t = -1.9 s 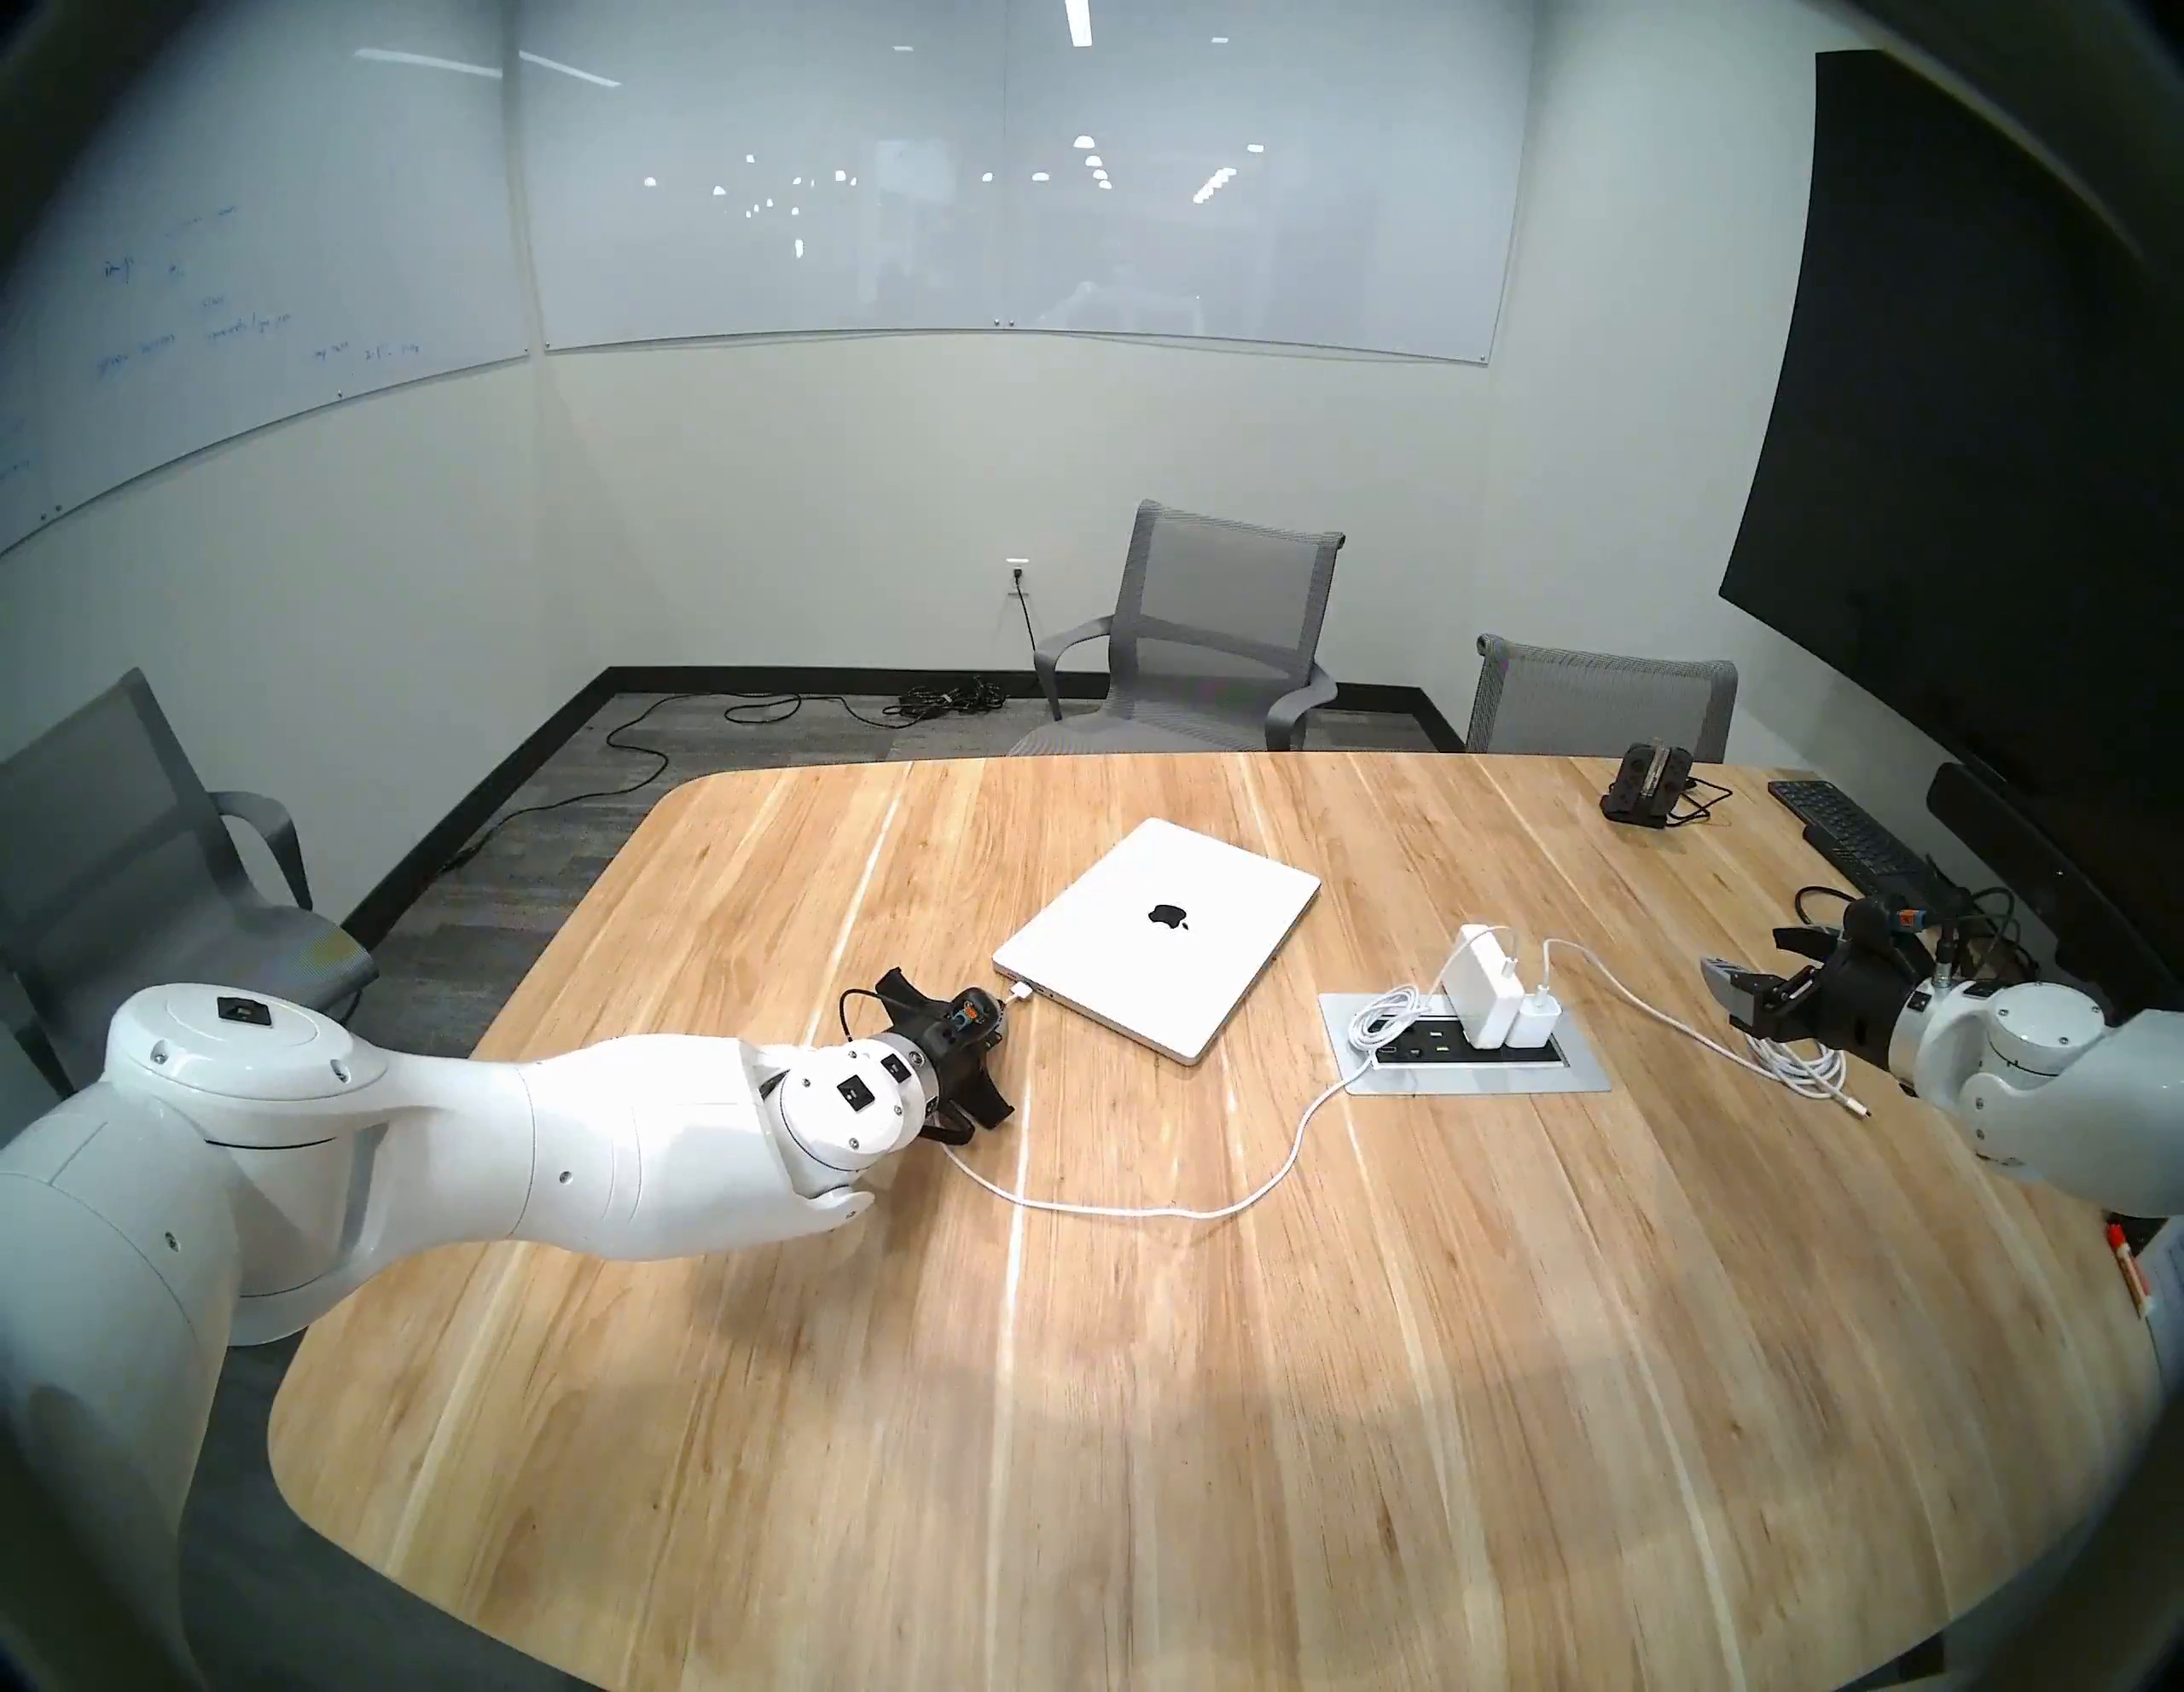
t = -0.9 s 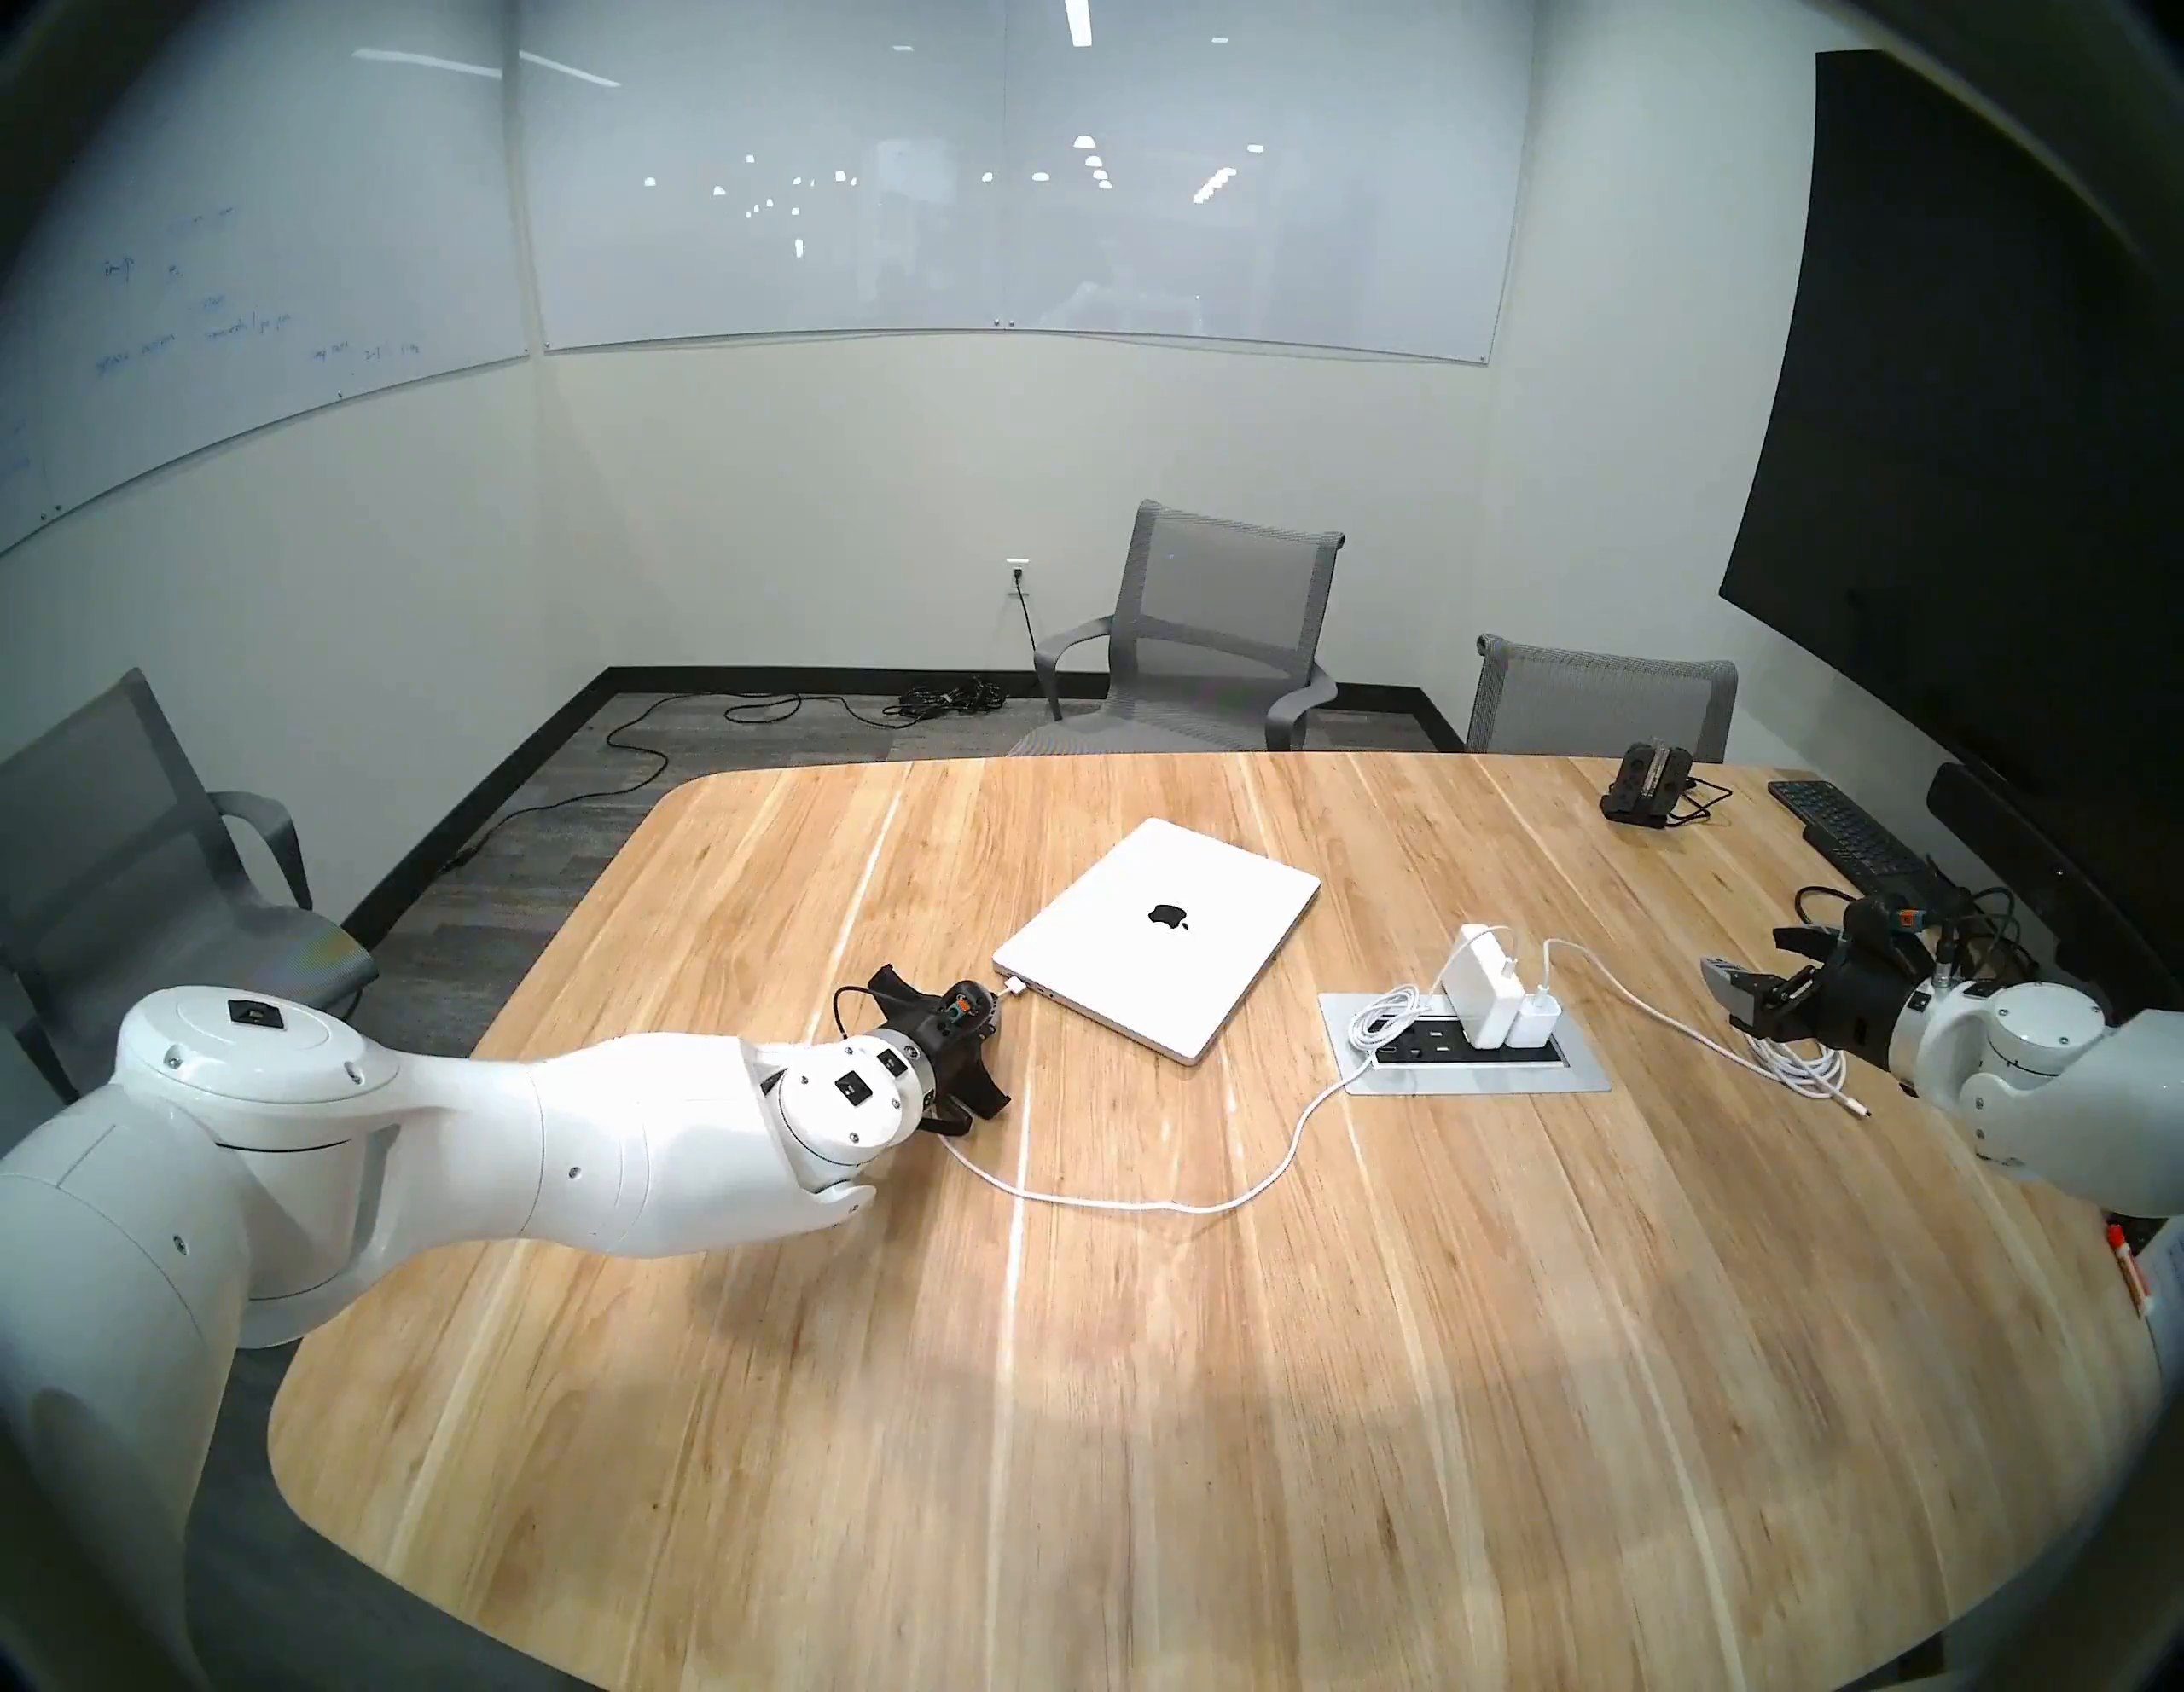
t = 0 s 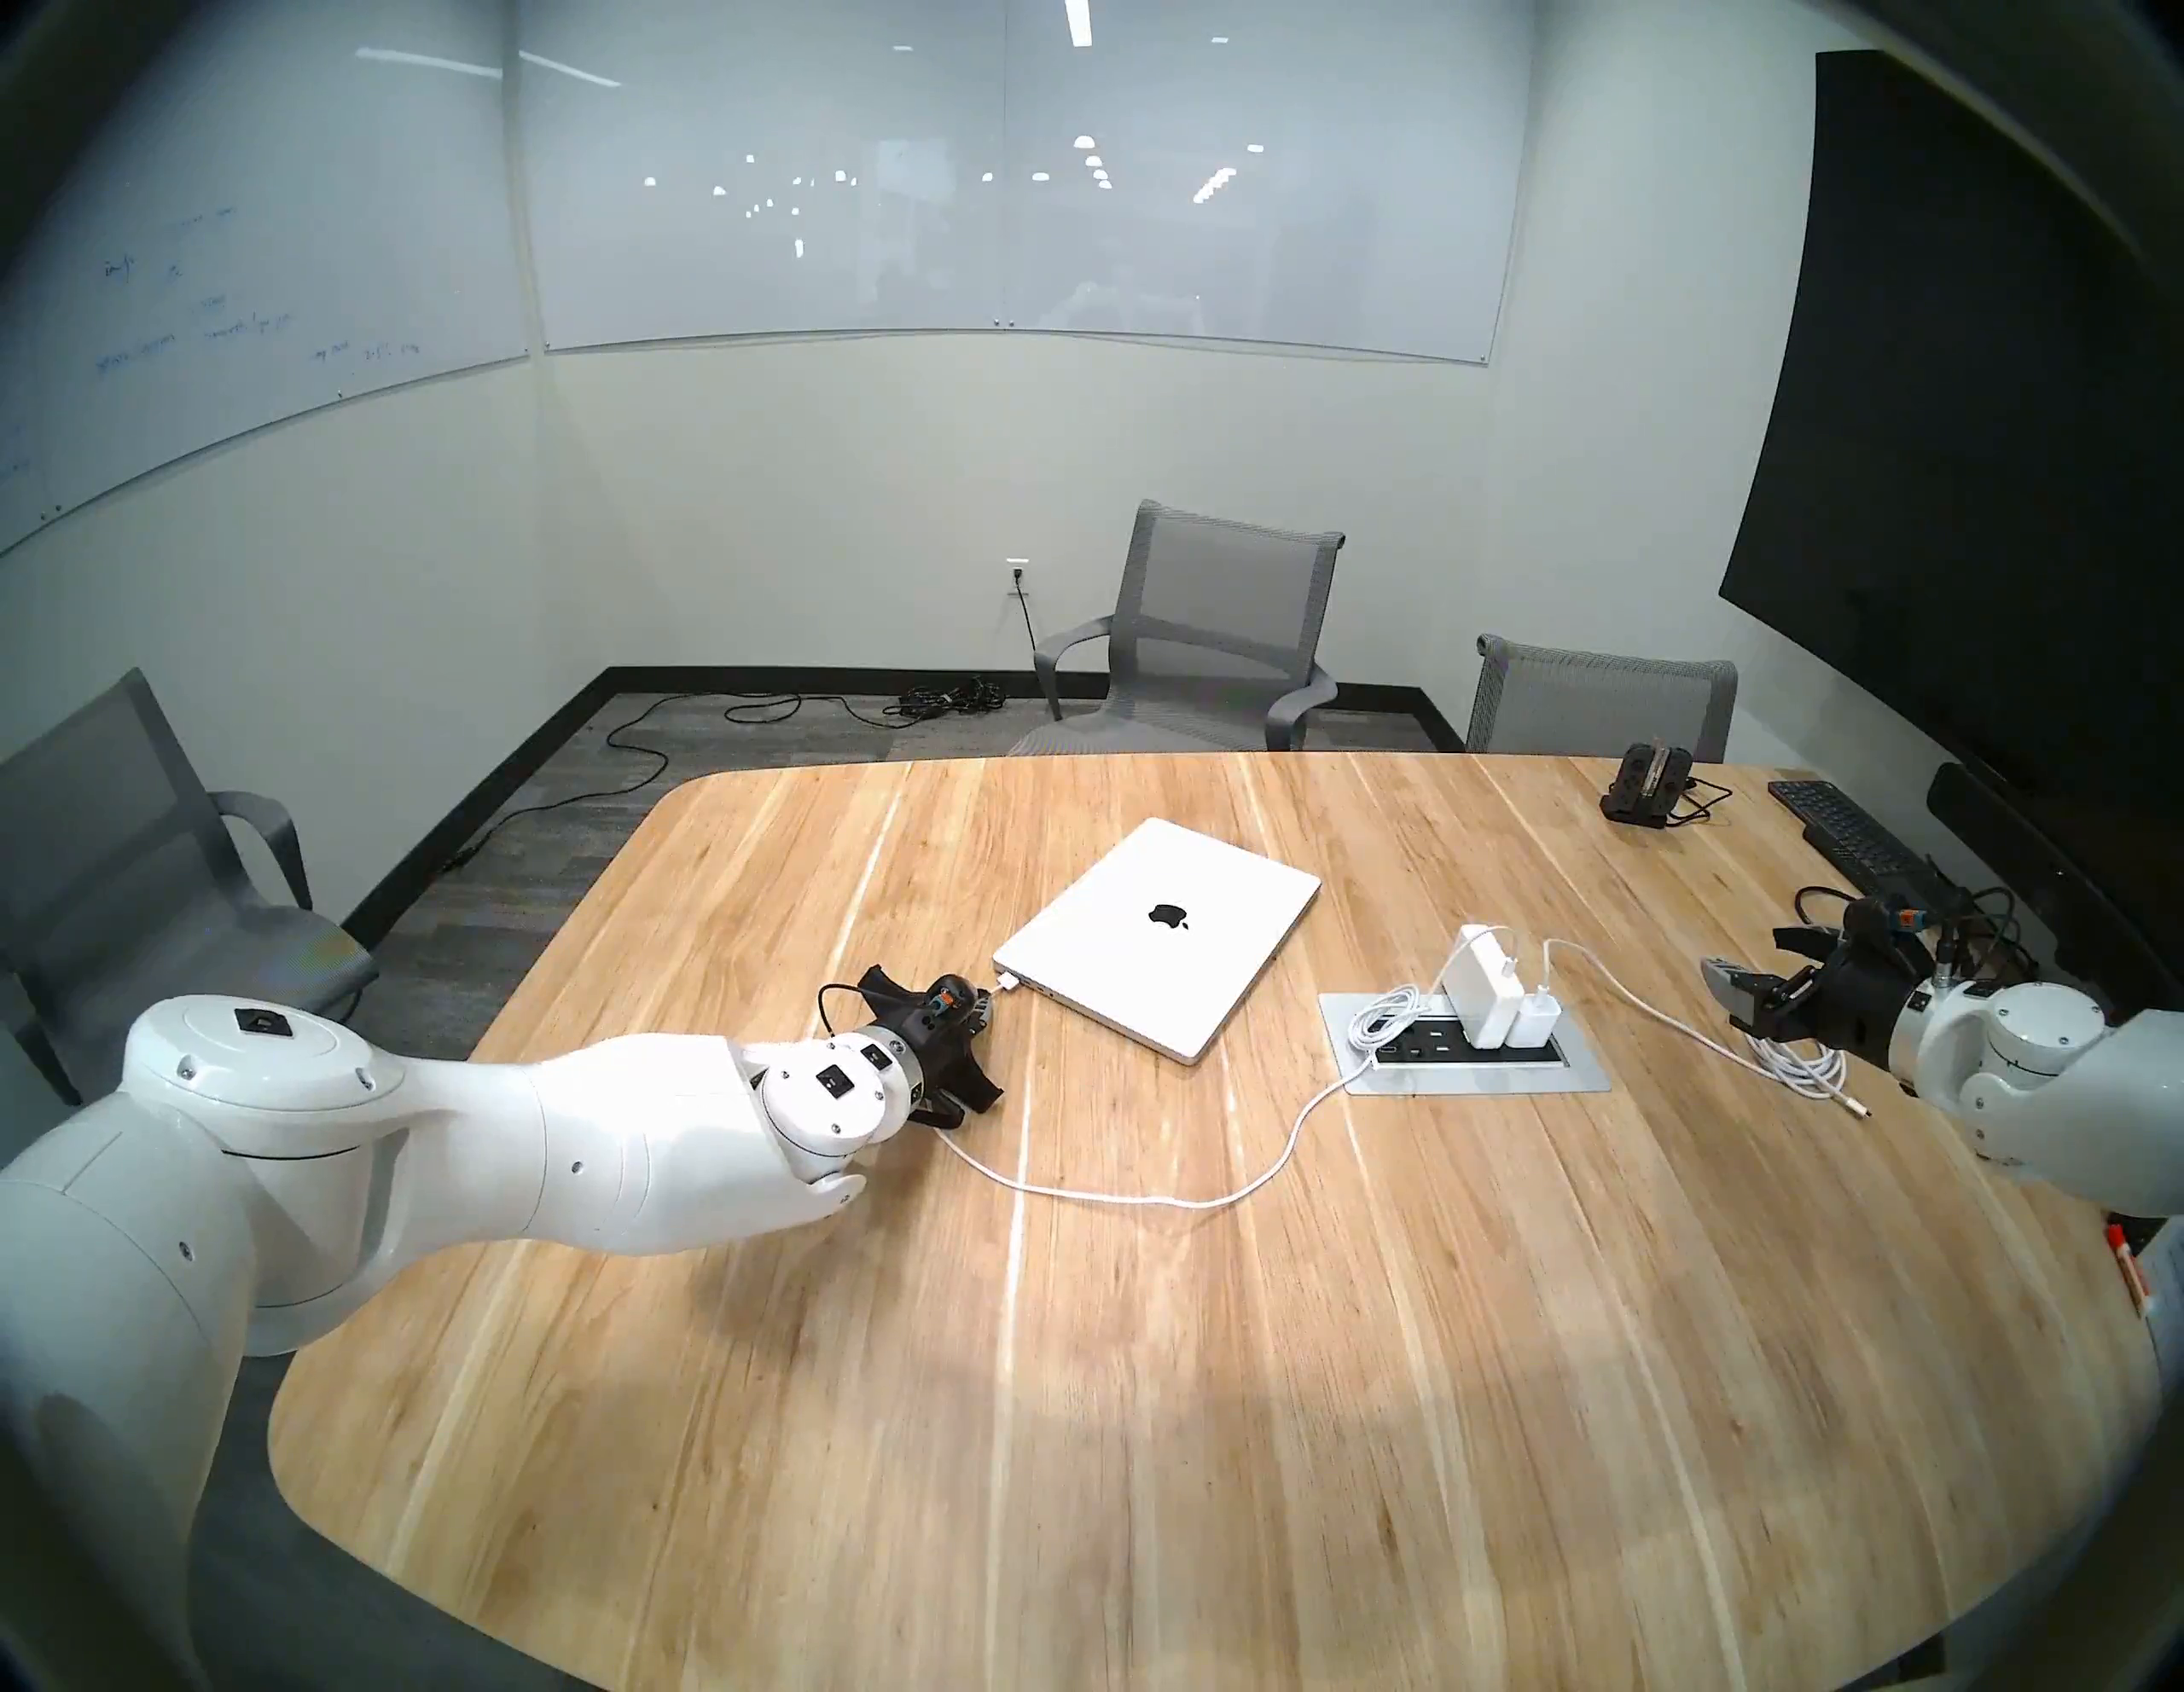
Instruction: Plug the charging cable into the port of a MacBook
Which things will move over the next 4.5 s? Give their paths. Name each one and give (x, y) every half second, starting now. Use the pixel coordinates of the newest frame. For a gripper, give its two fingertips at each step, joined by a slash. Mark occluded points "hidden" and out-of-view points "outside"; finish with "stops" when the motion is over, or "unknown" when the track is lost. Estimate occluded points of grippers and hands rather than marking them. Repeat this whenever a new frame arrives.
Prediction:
robot's left gripper: (987, 992)/(989, 994) (981, 987)/(983, 989) (992, 988)/(994, 990) (989, 978)/(992, 980) (974, 950)/(1034, 993) (991, 947)/(1058, 997) (1029, 909)/(1032, 910) (957, 830)/(962, 832) (872, 789)/(961, 825) (979, 817)/(1071, 871)

